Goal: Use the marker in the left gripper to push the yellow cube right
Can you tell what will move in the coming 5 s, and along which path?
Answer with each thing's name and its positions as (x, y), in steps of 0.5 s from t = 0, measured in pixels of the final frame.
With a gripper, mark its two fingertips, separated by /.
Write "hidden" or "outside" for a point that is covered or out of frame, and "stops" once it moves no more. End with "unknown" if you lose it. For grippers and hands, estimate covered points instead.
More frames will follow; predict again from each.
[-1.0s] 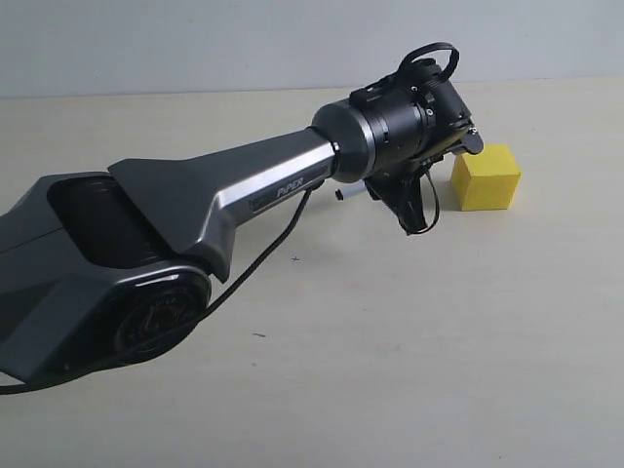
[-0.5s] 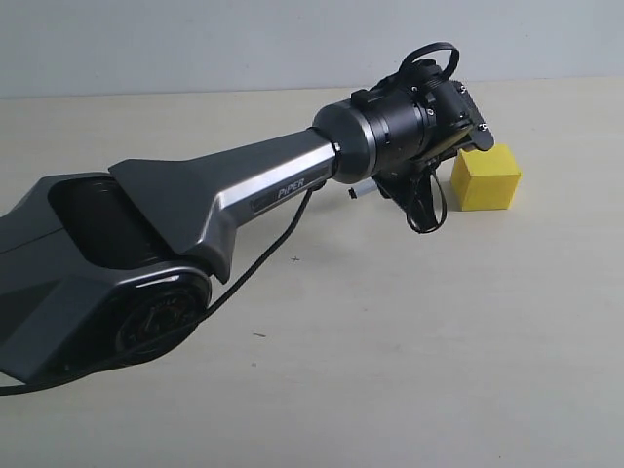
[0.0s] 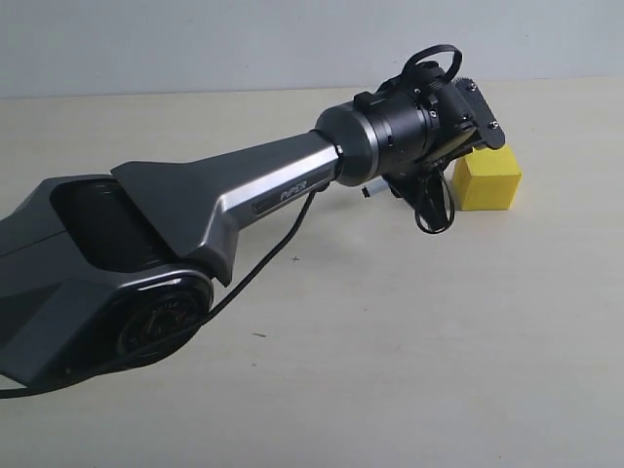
black and white marker: (412, 175) (389, 152) (356, 204) (323, 255) (306, 273) (298, 269) (293, 266) stops
robot's left gripper: (396, 171)/(403, 184) (373, 148)/(383, 161) (358, 156)/(373, 164) (315, 211)/(333, 216) (290, 286)/(307, 284) (296, 277)/(313, 274) (290, 282)/(307, 278) (289, 284)/(306, 280) (283, 282)/(313, 277) (271, 253)/(303, 248) (240, 114)/(241, 114)

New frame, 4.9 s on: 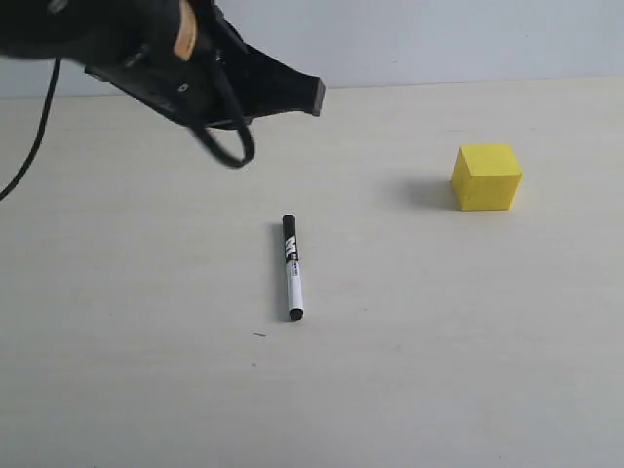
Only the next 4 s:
robot's left gripper: (243, 117)/(244, 117) (160, 103)/(161, 103) (132, 97)/(133, 98) outside outside outside outside stops

